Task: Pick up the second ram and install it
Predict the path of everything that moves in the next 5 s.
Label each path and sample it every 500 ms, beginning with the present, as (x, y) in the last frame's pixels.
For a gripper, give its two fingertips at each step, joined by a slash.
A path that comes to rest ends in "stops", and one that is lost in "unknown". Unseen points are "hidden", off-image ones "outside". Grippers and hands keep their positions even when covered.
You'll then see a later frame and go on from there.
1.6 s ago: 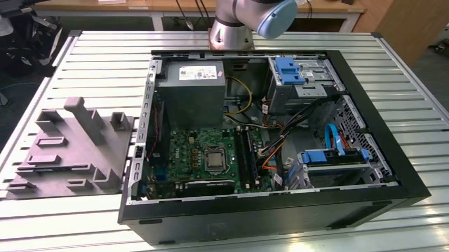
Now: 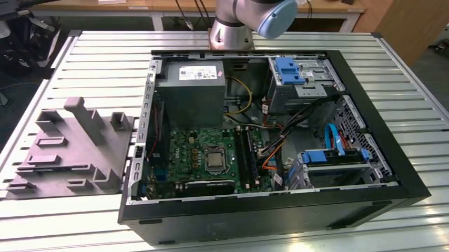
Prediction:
gripper: (50, 82)/(50, 82) (48, 87)/(48, 87) (46, 94)/(45, 94) (42, 99)/(42, 99) (38, 102)/(38, 102) (33, 105)/(33, 105) (33, 110)/(33, 110) (32, 116)/(32, 116) (31, 120)/(31, 120) (30, 124)/(29, 124) (28, 129)/(28, 129)

